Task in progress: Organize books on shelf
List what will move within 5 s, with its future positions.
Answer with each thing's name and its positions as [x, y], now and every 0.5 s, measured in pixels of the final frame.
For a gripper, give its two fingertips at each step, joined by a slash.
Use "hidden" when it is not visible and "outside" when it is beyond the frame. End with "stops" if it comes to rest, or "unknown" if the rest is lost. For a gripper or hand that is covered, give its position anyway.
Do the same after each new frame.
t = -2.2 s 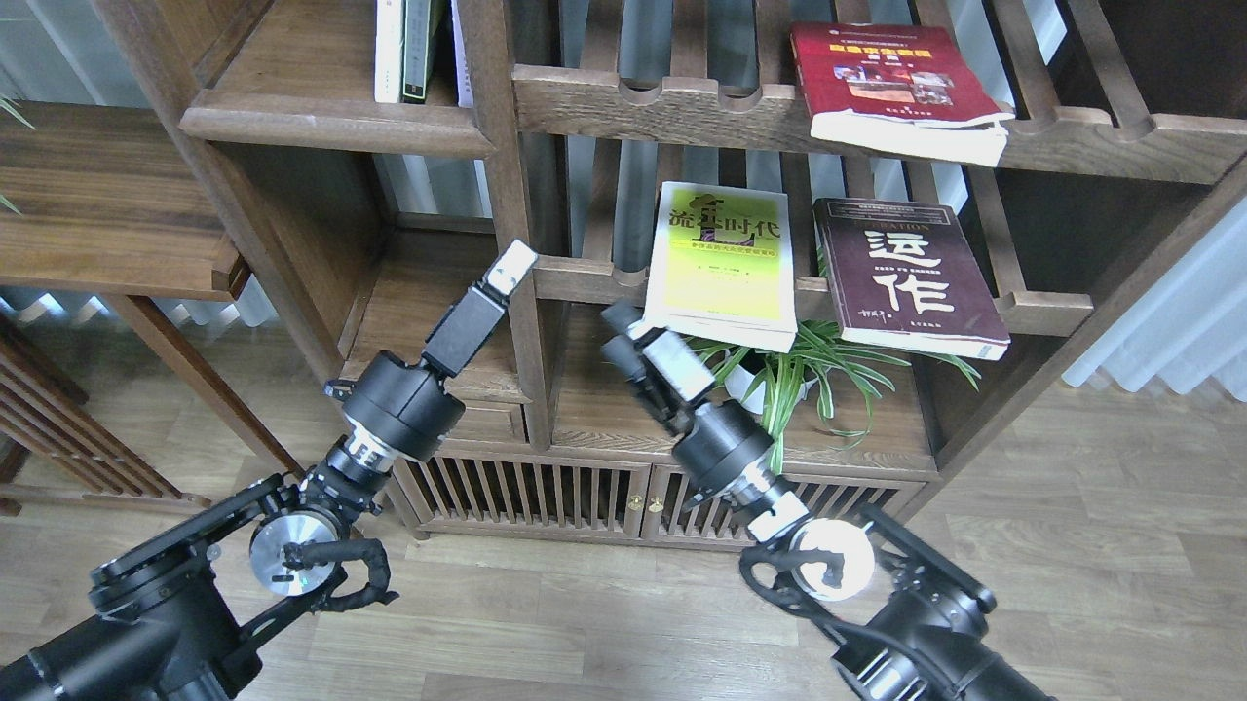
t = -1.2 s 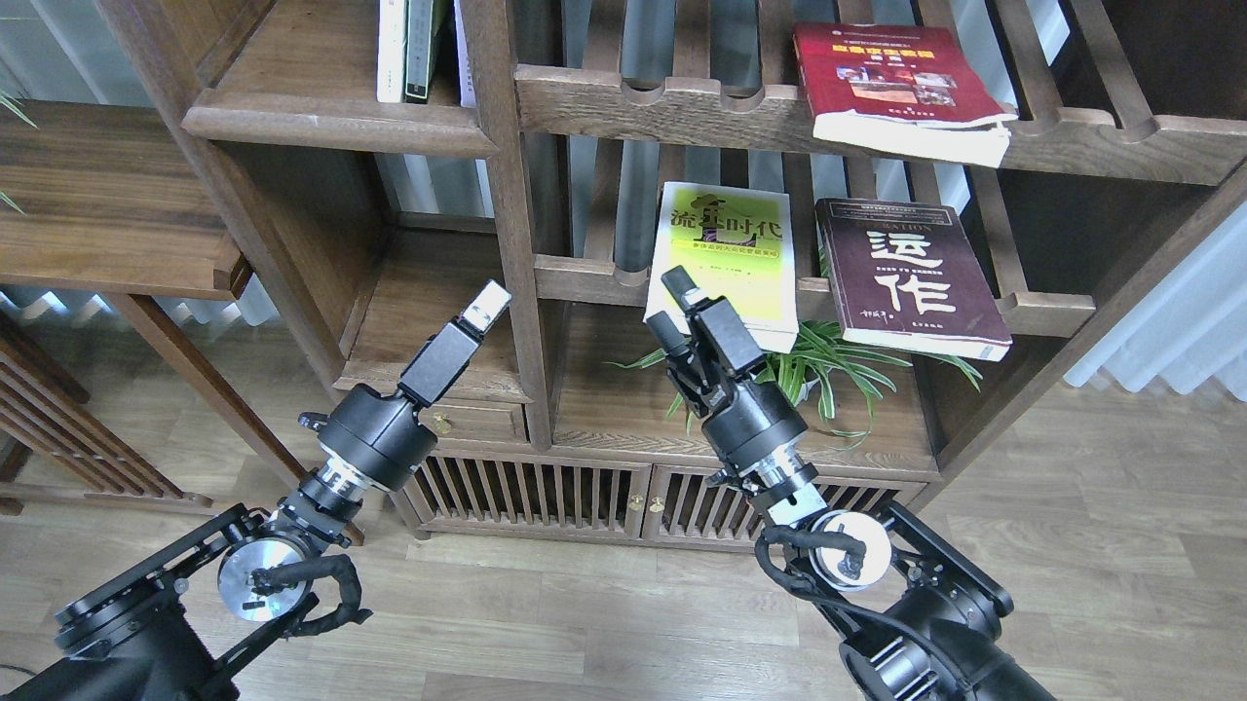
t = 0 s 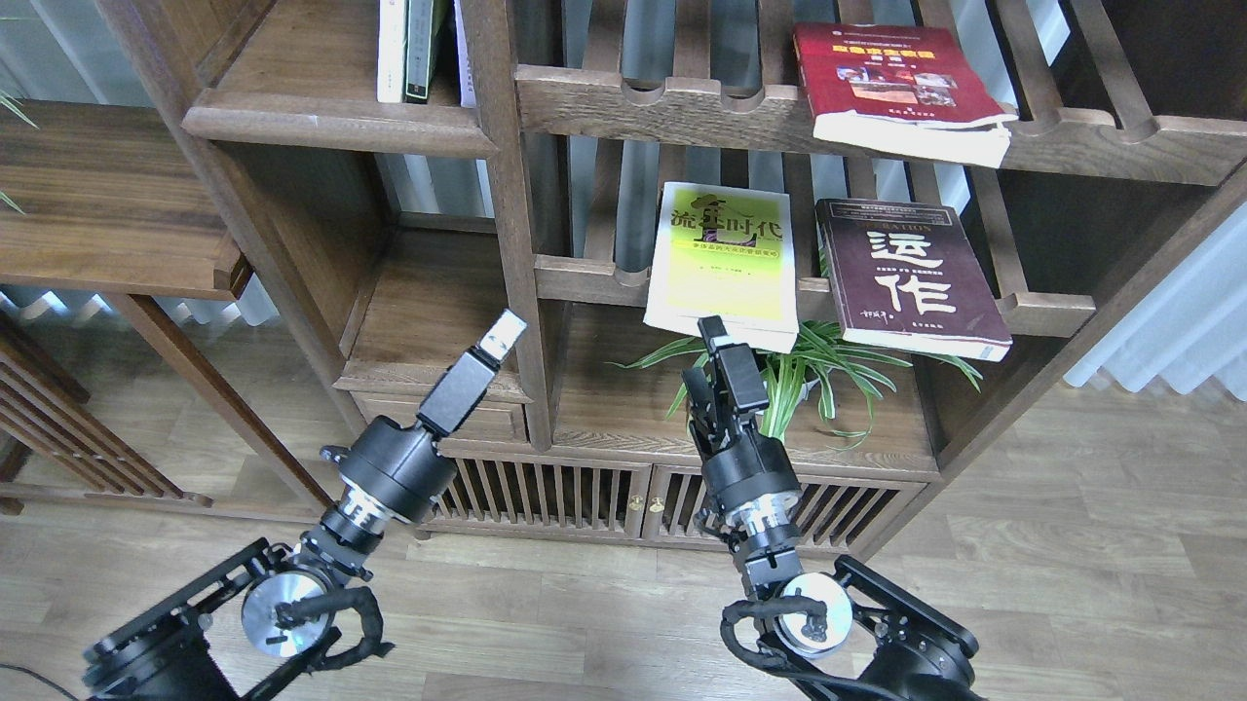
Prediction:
yellow-green book: [723, 263] [723, 263] [723, 263] [723, 263] [723, 263] [723, 263] [708, 250] [687, 244] [658, 277] [629, 339] [618, 366]
robot's left gripper: [502, 311]/[579, 377] [507, 363]/[581, 429] [507, 372]/[580, 438] [516, 388]/[589, 453] [516, 396]/[589, 461] [510, 408]/[583, 472] [500, 413]/[572, 475] [446, 370]/[526, 425] [406, 361]/[491, 412] [347, 356]/[429, 405] [416, 414]/[477, 475]
robot's right gripper: [748, 358]/[669, 375] [771, 346]/[694, 350] [775, 320]/[698, 327] [790, 325]/[715, 335] [783, 313]/[715, 320] [744, 291]/[738, 292] [724, 269]/[721, 269] [693, 257]/[690, 257] [675, 323]/[671, 324] [650, 391]/[647, 393] [592, 434]/[589, 436]

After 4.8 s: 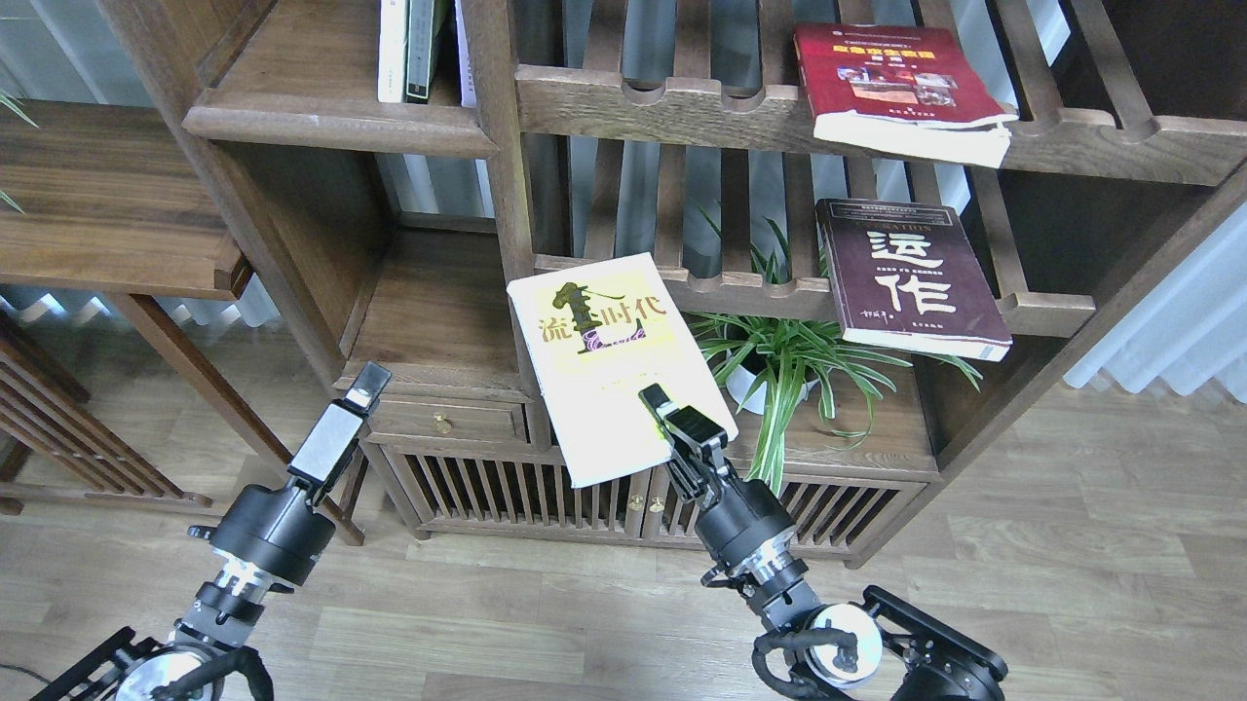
yellow-green book: [618, 366] [588, 387] [502, 446] [473, 487] [468, 491] [467, 495] [462, 495] [440, 492] [366, 436] [246, 276] [176, 128]
robot's left gripper: [369, 383]/[442, 436] [420, 425]/[480, 487] [395, 444]/[452, 507] [411, 451]/[466, 515] [426, 460]/[460, 498] [441, 476]/[445, 481] [435, 477]/[442, 484] [383, 454]/[390, 462] [307, 387]/[315, 395] [202, 217]/[208, 222] [113, 91]/[119, 96]
robot's right gripper: [634, 397]/[631, 399] [567, 458]/[564, 461] [538, 465]/[535, 468] [514, 492]/[511, 496] [512, 496]/[509, 500] [513, 498]/[509, 501] [552, 472]/[489, 546] [580, 460]/[515, 528] [607, 443]/[544, 506] [617, 453]/[556, 515] [613, 461]/[554, 525]

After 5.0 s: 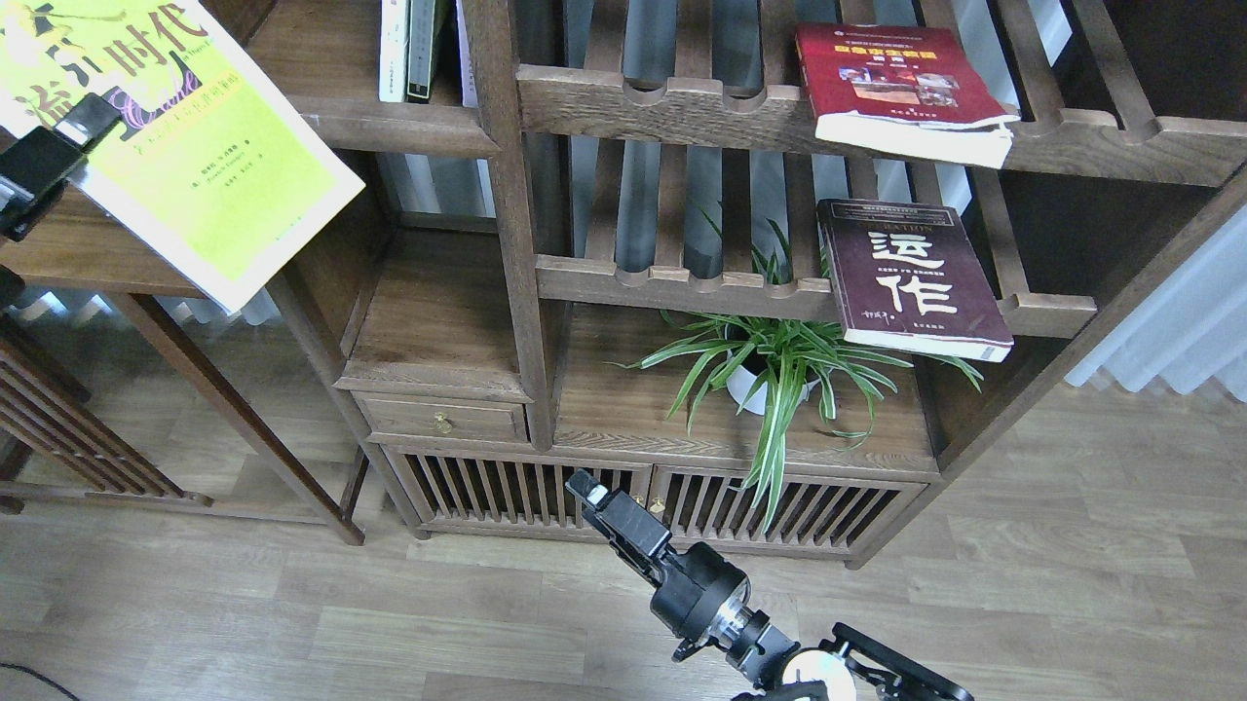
yellow-green book: [175, 128] [265, 63] [267, 37] [226, 27] [234, 17] [249, 13] [254, 12] [293, 8] [305, 12] [308, 14] [321, 19]
robot's left gripper: [113, 92]/[119, 97] [225, 19]/[230, 23] outside outside outside outside outside outside outside outside outside

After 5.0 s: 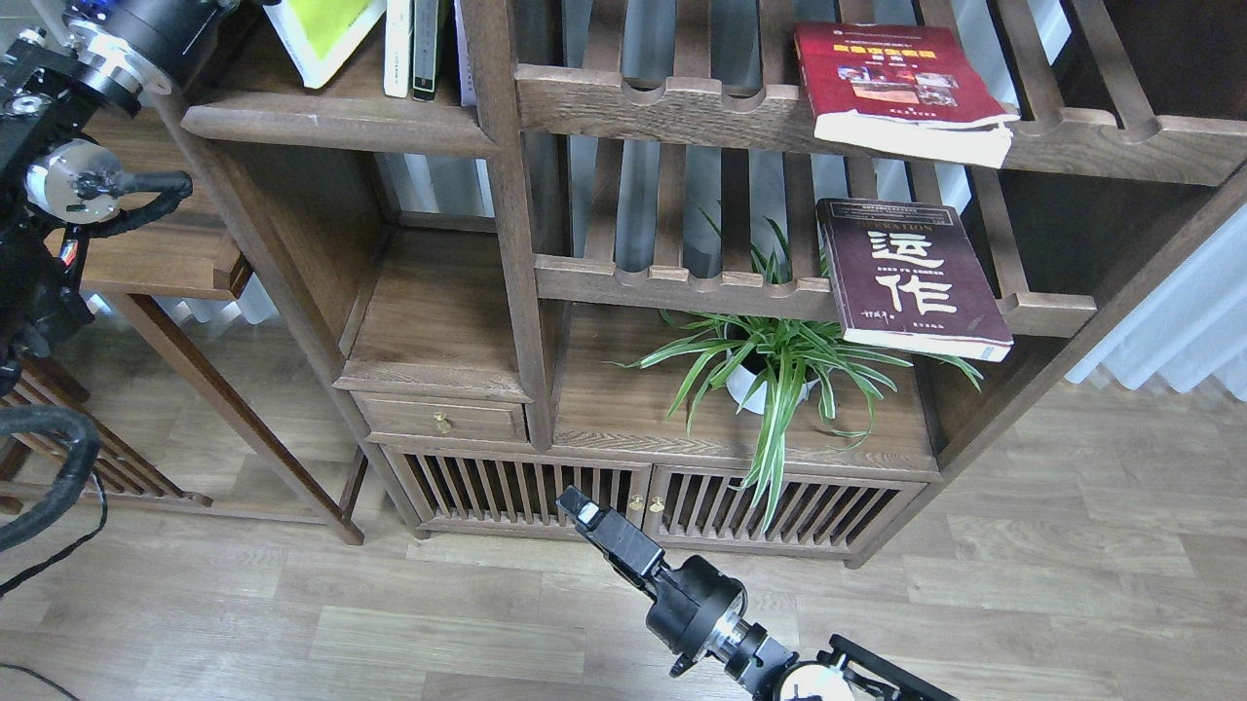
robot's left gripper: outside outside outside outside outside outside outside outside outside outside/[376, 5] [377, 111]/[458, 187]
robot's right gripper: [604, 472]/[547, 540] [603, 470]/[545, 538] [604, 470]/[545, 538] [604, 472]/[546, 539] [604, 473]/[546, 540] [604, 473]/[544, 541] [604, 473]/[544, 541] [608, 436]/[543, 501] [642, 360]/[566, 417] [694, 321]/[613, 369] [727, 341]/[647, 382]

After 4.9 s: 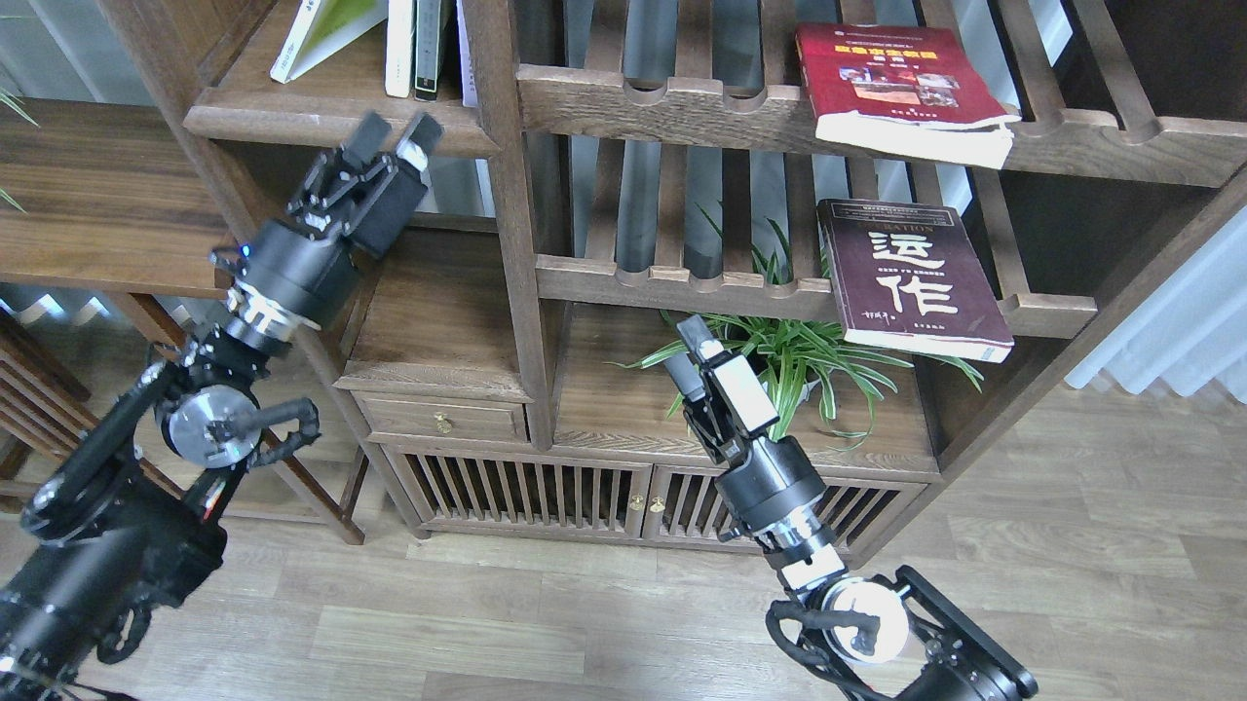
maroon book with large white characters: [910, 276] [910, 276] [910, 276] [910, 276] [910, 276] [910, 276] [910, 276] [946, 242] [803, 286] [718, 318] [629, 353]
robot's left gripper: [375, 92]/[457, 169] [399, 202]/[475, 270] [499, 287]/[560, 357] [504, 288]/[563, 359] [526, 298]/[582, 371] [535, 304]/[589, 379] [534, 307]/[587, 381] [527, 319]/[582, 389] [513, 314]/[578, 373] [460, 327]/[525, 381] [455, 335]/[519, 390]
robot's right gripper: [722, 329]/[641, 371] [814, 334]/[732, 353] [907, 325]/[821, 328] [901, 356]/[822, 358] [942, 339]/[869, 332] [942, 331]/[900, 325] [929, 313]/[925, 312] [979, 274]/[975, 273] [829, 328]/[825, 328] [742, 358]/[738, 359] [659, 388]/[655, 389]

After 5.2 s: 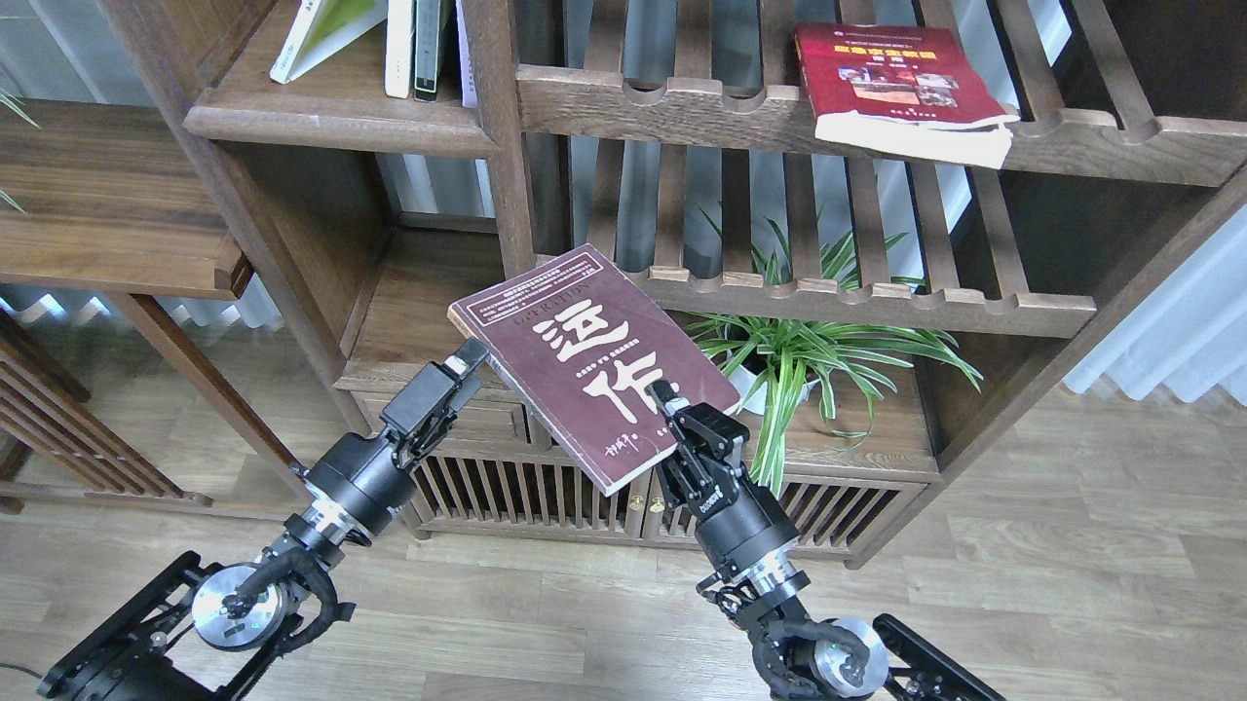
maroon book with large white characters: [592, 366] [545, 393] [540, 388] [537, 386] [528, 379] [506, 336] [437, 252] [348, 157] [312, 16] [282, 6] [234, 4]
robot's left gripper: [461, 339]/[525, 395] [493, 357]/[535, 398] [513, 368]/[517, 371] [508, 366]/[512, 370] [505, 353]/[508, 356] [484, 313]/[484, 313] [402, 239]/[402, 239] [281, 88]/[281, 88] outside outside outside
robot's right gripper: [649, 392]/[645, 394] [604, 413]/[600, 415] [604, 405]/[597, 409] [639, 391]/[578, 424] [696, 350]/[625, 378] [790, 307]/[717, 322] [788, 316]/[714, 334] [774, 332]/[700, 356] [751, 340]/[678, 370] [754, 355]/[681, 385] [728, 354]/[657, 389]

